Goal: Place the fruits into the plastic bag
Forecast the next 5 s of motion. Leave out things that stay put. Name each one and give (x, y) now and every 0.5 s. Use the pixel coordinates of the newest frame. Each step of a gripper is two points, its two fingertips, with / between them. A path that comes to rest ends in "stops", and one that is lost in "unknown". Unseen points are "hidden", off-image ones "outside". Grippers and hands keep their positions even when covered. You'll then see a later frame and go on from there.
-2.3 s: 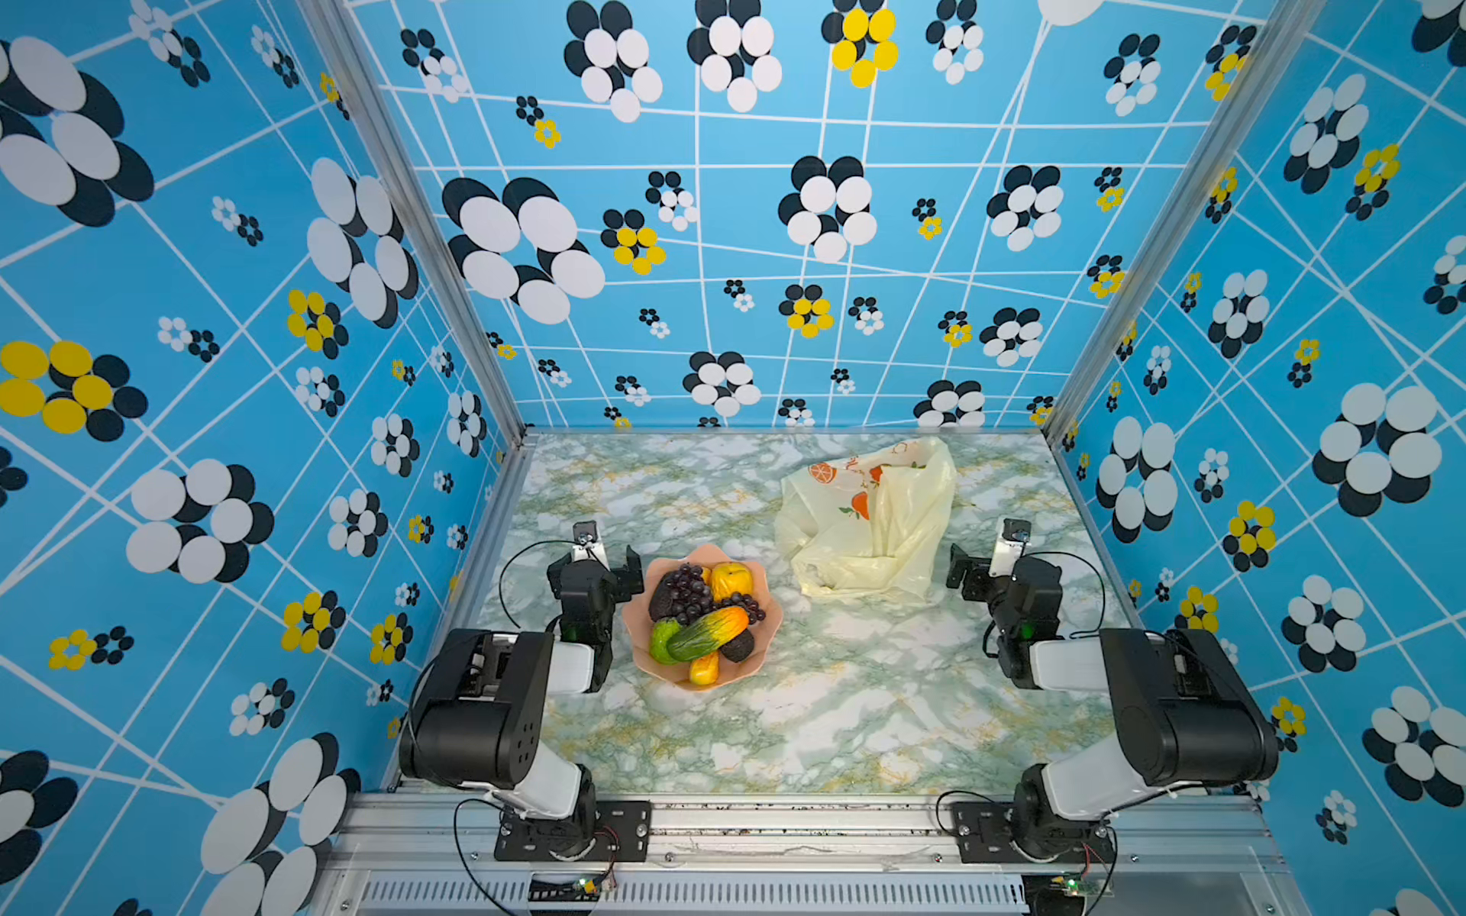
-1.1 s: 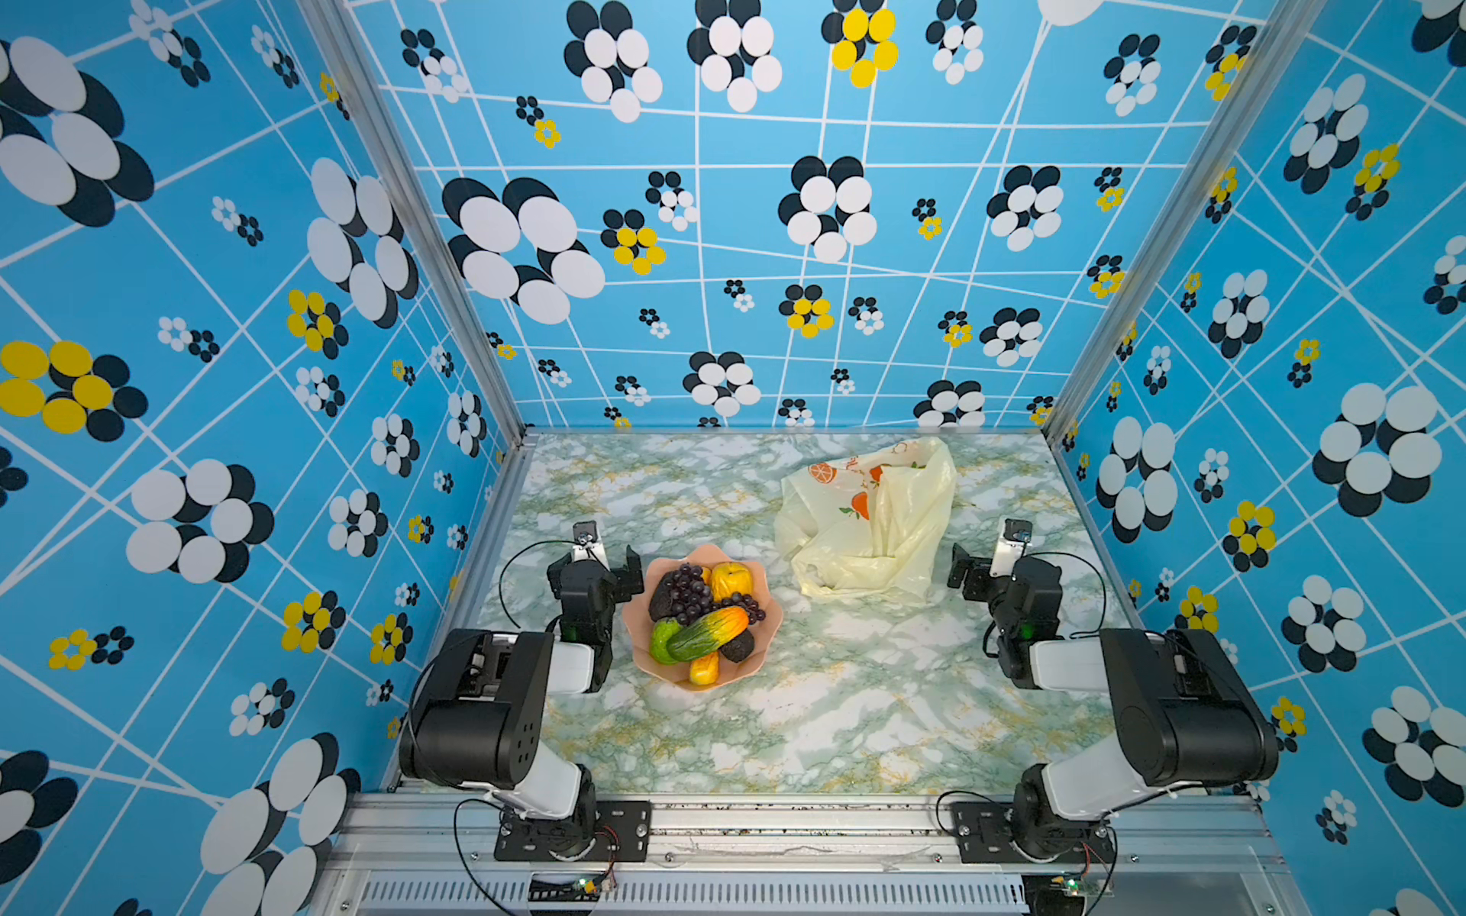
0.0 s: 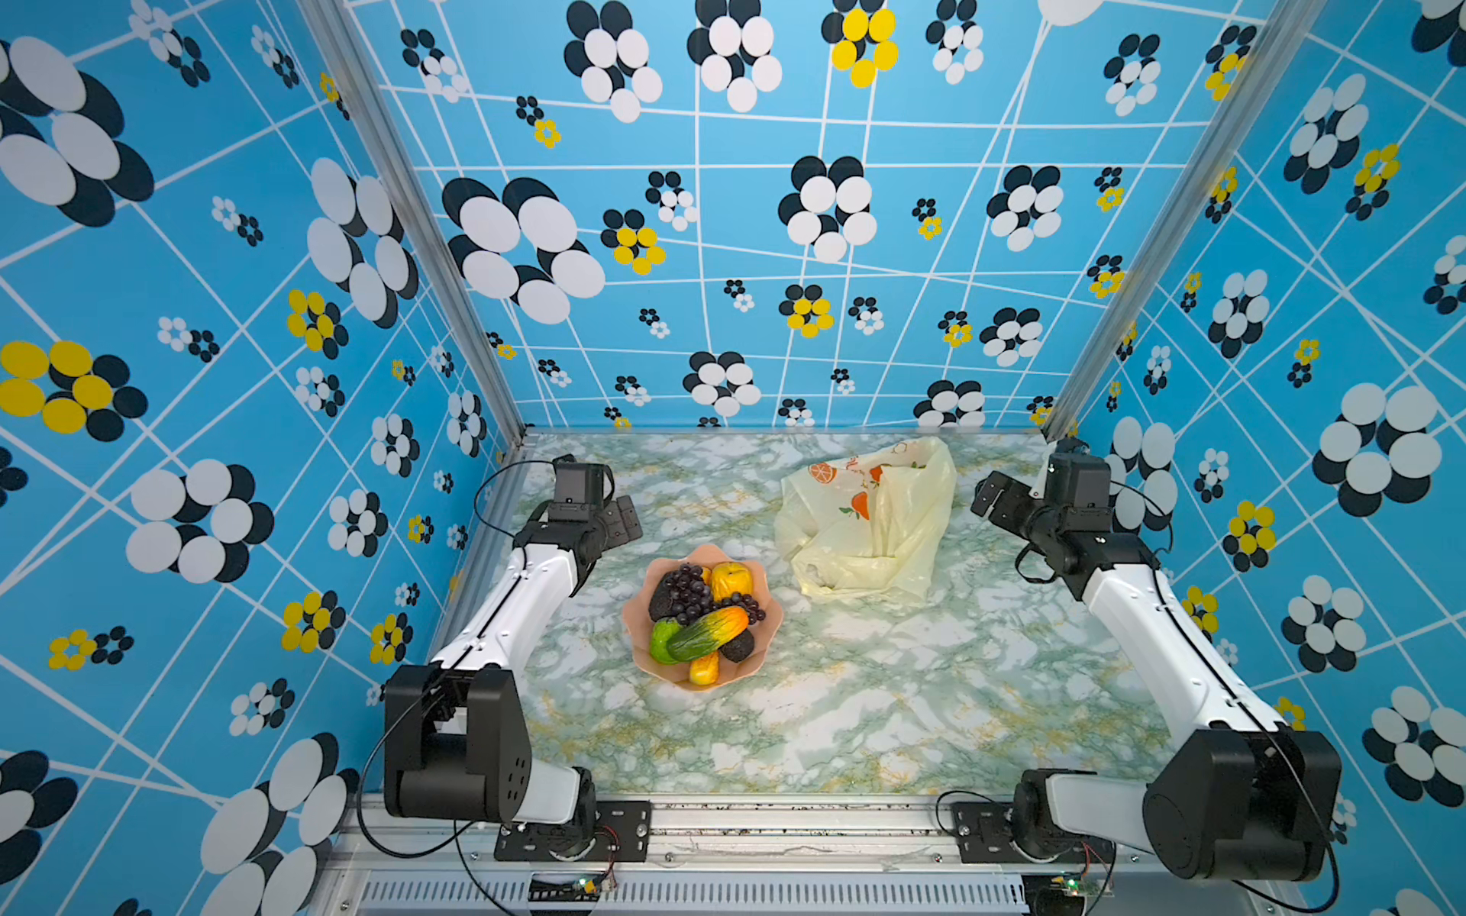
pale yellow plastic bag: (868, 522) (868, 522) (868, 522) (868, 522) (868, 522) (868, 522) (868, 522) (868, 521) (857, 499) (843, 491) (838, 501)
left gripper: (614, 504)/(632, 499) (621, 511)/(644, 506) (634, 506)/(660, 504) (648, 510)/(675, 506) (656, 514)/(683, 508) (654, 512)/(682, 505) (654, 512)/(682, 507) (654, 511)/(681, 507) (687, 497)/(720, 501) (732, 487)/(761, 492) (747, 504)/(772, 500)
right gripper: (974, 504)/(987, 476) (935, 508)/(953, 481) (822, 534)/(827, 497) (803, 558)/(803, 521) (793, 576)/(791, 539) (789, 583)/(785, 548) (788, 582)/(785, 557) (802, 539)/(801, 526) (824, 474)/(825, 466) (836, 445)/(838, 438) (836, 450)/(838, 443)

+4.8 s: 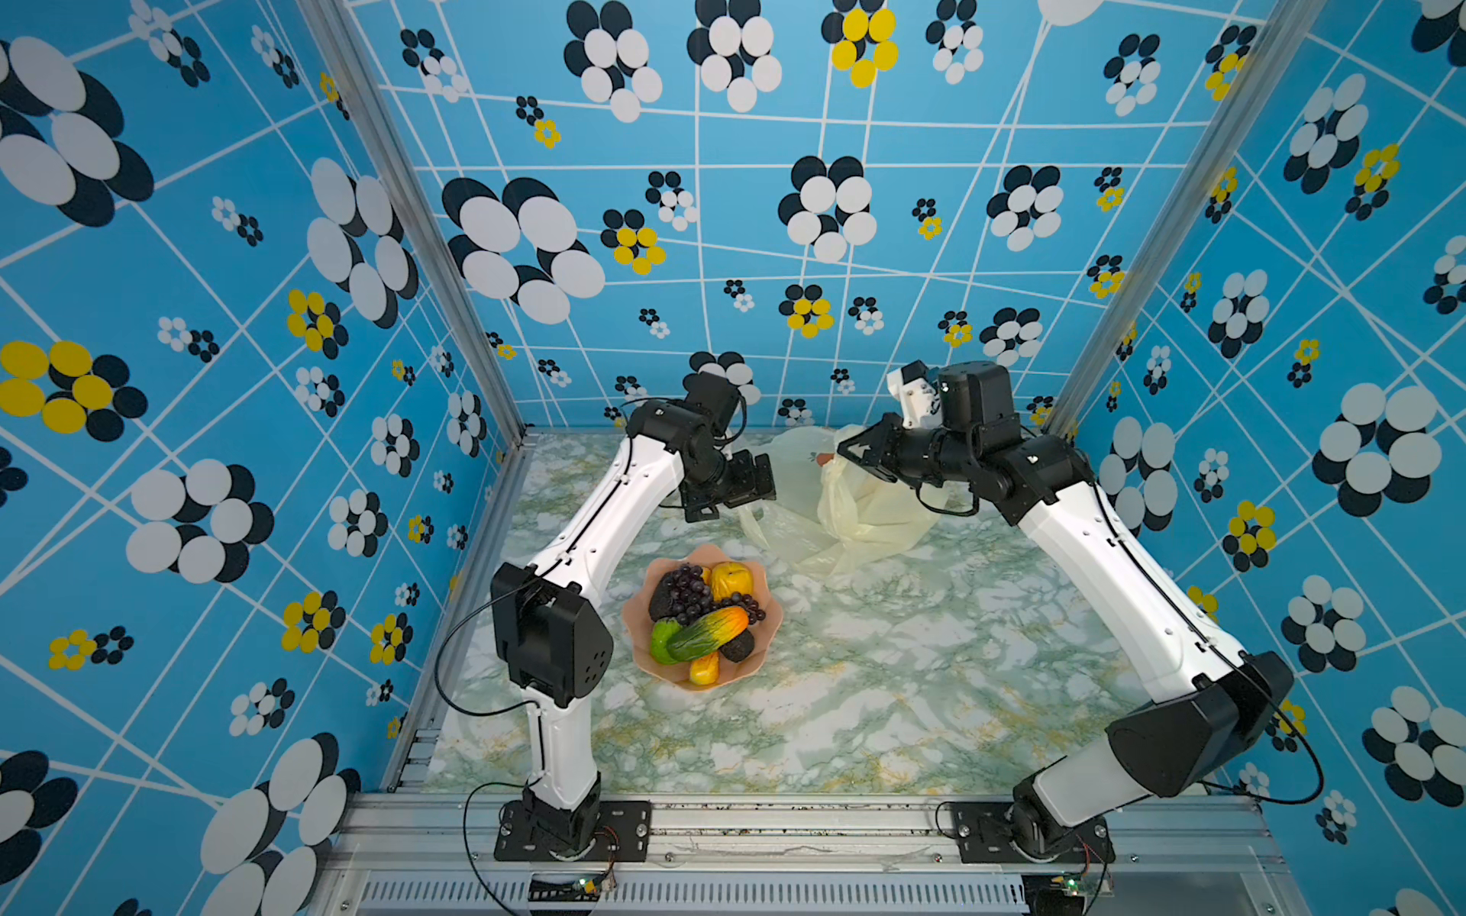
pale yellow plastic bag: (838, 499) (838, 504) (840, 506) (843, 513) (852, 327) (846, 467) (908, 330) (873, 356) (836, 360) (819, 398) (810, 515)
left gripper: (751, 488)/(772, 485) (742, 522)/(772, 518) (744, 518)/(766, 513) (742, 506)/(749, 506) (754, 334)/(758, 341) (773, 519)/(777, 526) (781, 299)/(786, 306) (780, 306)/(785, 313) (755, 307)/(760, 314) (734, 346)/(738, 353) (750, 434)/(755, 440)
right gripper: (836, 451)/(838, 444) (836, 449)/(838, 442) (845, 458)/(848, 451) (866, 479)/(868, 472) (960, 245)/(964, 238) (921, 572)/(923, 565) (1045, 203)/(1052, 194) (988, 237)/(993, 229) (965, 277)/(969, 270) (971, 365)/(975, 358) (922, 504)/(924, 497)

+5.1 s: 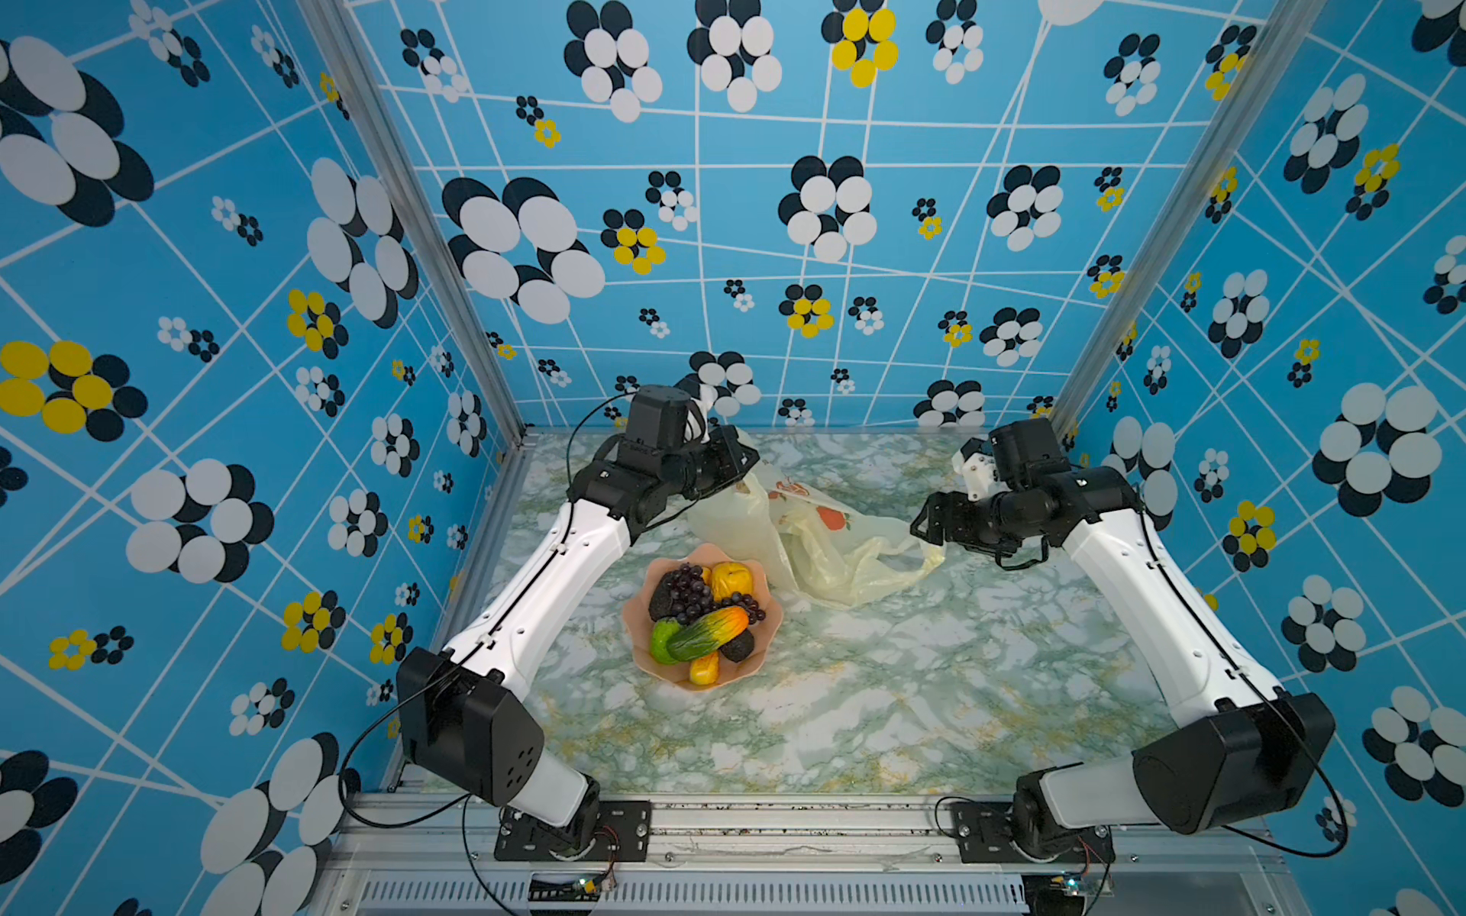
pale yellow plastic bag: (809, 538) (809, 538) (809, 538) (832, 410) (854, 283) (839, 378) (820, 456) (847, 353) (880, 259) (805, 471) (785, 416)
left gripper: (754, 451)/(758, 458) (757, 452)/(761, 459) (765, 453)/(770, 460) (766, 401)/(771, 408) (767, 349)/(771, 356) (748, 452)/(753, 459) (741, 483)/(745, 490) (751, 381)/(755, 388) (756, 305)/(760, 312) (721, 492)/(725, 498) (693, 448)/(698, 455)
right gripper: (912, 531)/(914, 524) (890, 546)/(916, 522) (886, 568)/(889, 561) (923, 474)/(927, 467) (960, 379)/(966, 373) (929, 459)/(933, 452) (902, 494)/(904, 487) (941, 371)/(945, 363) (982, 266)/(988, 257) (888, 494)/(890, 487) (874, 418)/(877, 412)

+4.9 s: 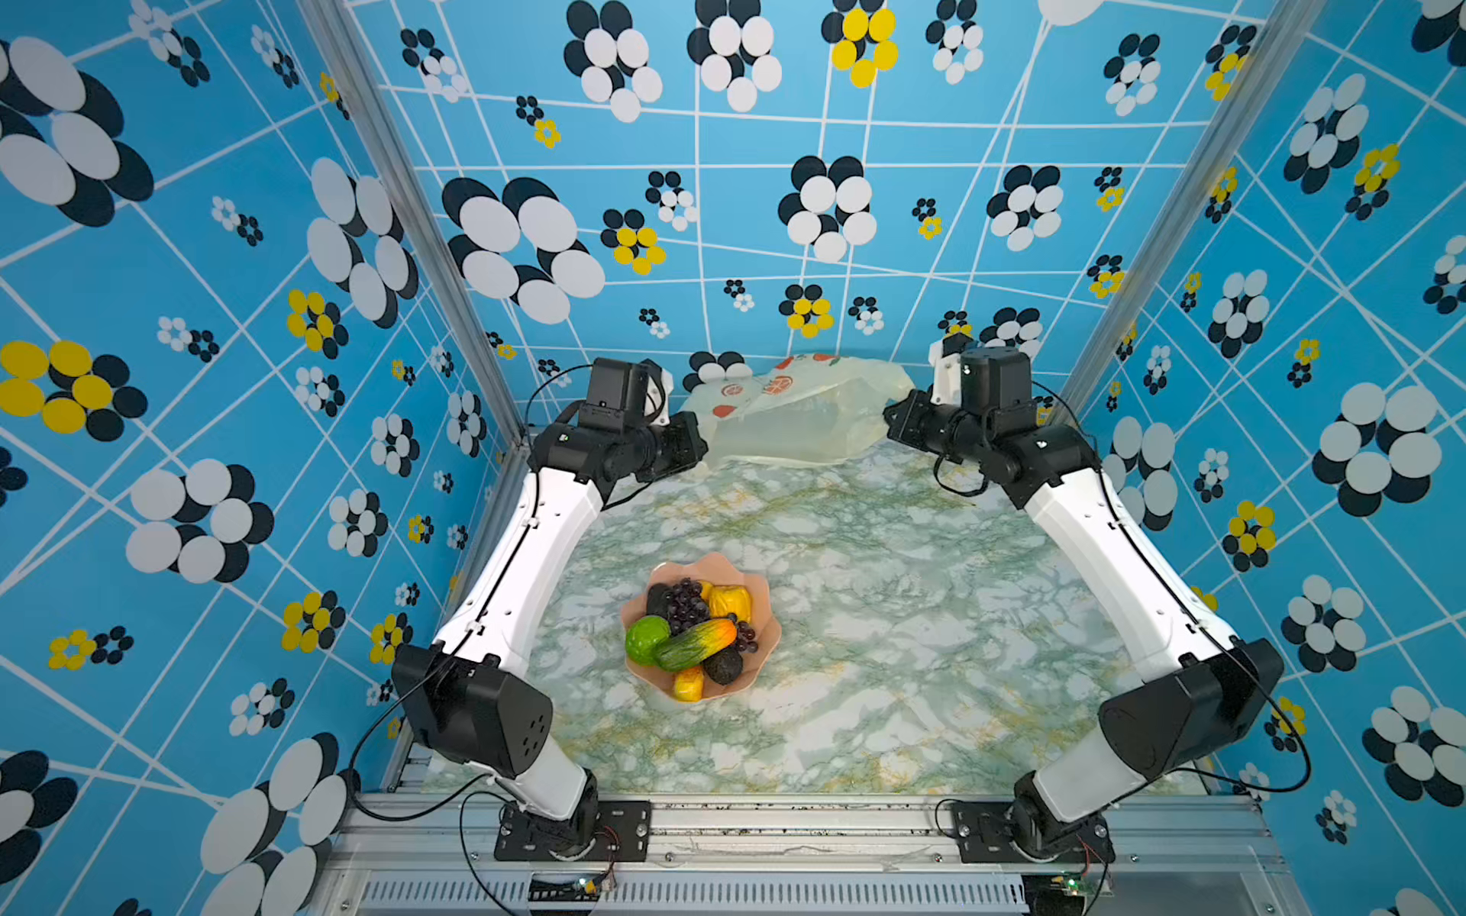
pale yellow plastic bag: (795, 410) (725, 452) (671, 485) (676, 486) stops
pink scalloped bowl: (701, 630) (701, 630) (701, 630) (701, 630) (701, 630) (701, 630) (701, 630) (701, 630) (699, 630) (716, 624) (774, 608)
green and orange papaya: (696, 643) (696, 643) (696, 643) (696, 643) (696, 643) (696, 643) (696, 643) (696, 643) (696, 644) (716, 640) (774, 622)
green round fruit: (648, 639) (648, 639) (648, 639) (648, 639) (648, 639) (648, 639) (648, 639) (648, 639) (647, 640) (666, 636) (726, 615)
dark purple grapes: (696, 614) (696, 614) (696, 614) (696, 614) (696, 614) (696, 614) (696, 614) (696, 614) (696, 614) (714, 609) (775, 593)
yellow fruit: (728, 602) (728, 602) (728, 602) (728, 602) (728, 602) (728, 602) (728, 602) (728, 602) (727, 602) (744, 598) (804, 585)
left gripper: (701, 442)/(706, 449) (644, 485)/(650, 492) (598, 520)/(605, 527) (599, 521)/(606, 527) (602, 523)/(609, 529) (602, 524)/(609, 531) (602, 524)/(609, 531) (603, 525)/(610, 532) (606, 527)/(612, 534) (616, 533)/(623, 540) (643, 545)/(650, 552)
right gripper: (884, 417)/(886, 410) (810, 430)/(813, 423) (758, 444)/(766, 432) (787, 509)/(809, 476) (803, 615)/(816, 574) (777, 631)/(788, 591) (771, 636)/(781, 601) (770, 634)/(777, 610) (769, 631)/(773, 620) (787, 624)/(791, 615) (845, 615)/(849, 606)

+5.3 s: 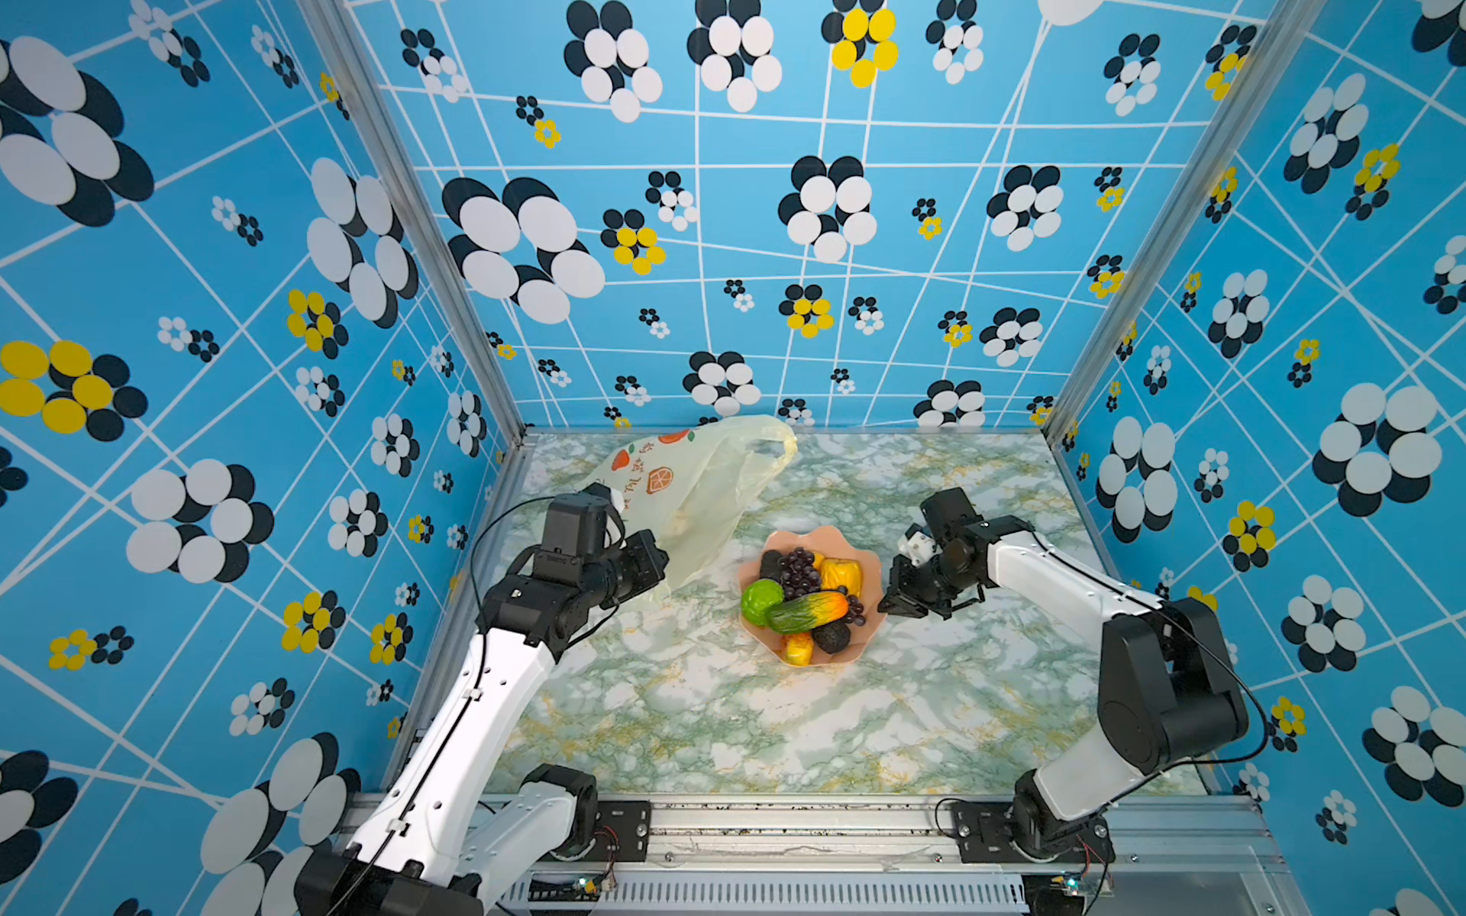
pink scalloped bowl: (809, 598) (852, 598) stops
green and orange papaya: (809, 611) (847, 607) (847, 607) (847, 607) (847, 607) (847, 607) (846, 597) (843, 581) (841, 566) (802, 559) (764, 552)
green round fruit: (763, 602) (804, 591) stops
dark purple grapes: (811, 584) (852, 586) stops
yellow fruit: (841, 577) (884, 582) stops
left gripper: (660, 552)/(667, 559) (685, 563)/(692, 570) (672, 575)/(679, 582) (664, 581)/(671, 587) (662, 583)/(668, 590) (658, 588)/(665, 594) (658, 587)/(665, 594) (659, 584)/(666, 591) (660, 582)/(667, 589) (670, 584)/(677, 591) (681, 586)/(688, 593)
right gripper: (880, 609)/(884, 600) (914, 623)/(932, 593) (902, 630)/(938, 635) (886, 639)/(932, 658) (870, 638)/(915, 649) (860, 629)/(893, 617) (853, 617)/(878, 593) (847, 604)/(872, 582) (841, 591)/(866, 570) (799, 579)/(812, 558) (758, 568)/(759, 546)

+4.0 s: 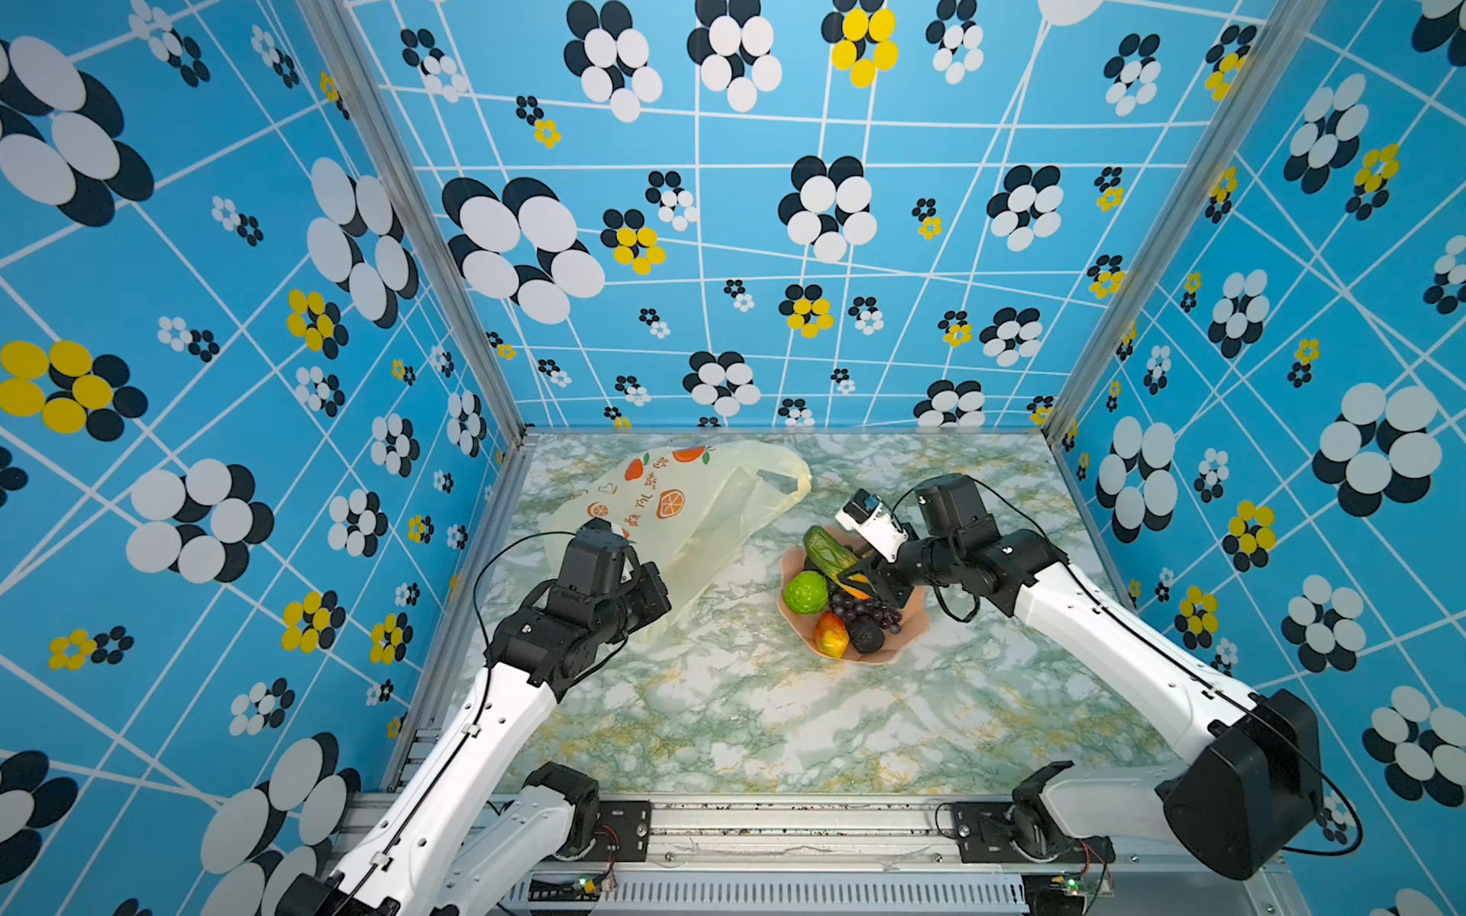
green and orange papaya: (841, 566) (802, 559) (764, 552) (726, 545) (711, 518) (691, 490) hidden hidden (667, 524) stops
left gripper: (660, 582)/(667, 589) (670, 584)/(677, 591) (681, 586)/(688, 593) (692, 589)/(699, 595) (702, 584)/(709, 591) (706, 579)/(713, 586) (696, 571)/(702, 578) (685, 571)/(692, 578) stops
right gripper: (841, 591)/(866, 570) (799, 579)/(812, 558) (758, 568)/(759, 546) (717, 556)/(706, 534) (707, 536)/(695, 512) (689, 515)/(679, 490) (687, 514)/(667, 494) (712, 518)/(684, 501) (771, 535)/(742, 507) (855, 509)/(837, 479) (874, 567)/(867, 530)

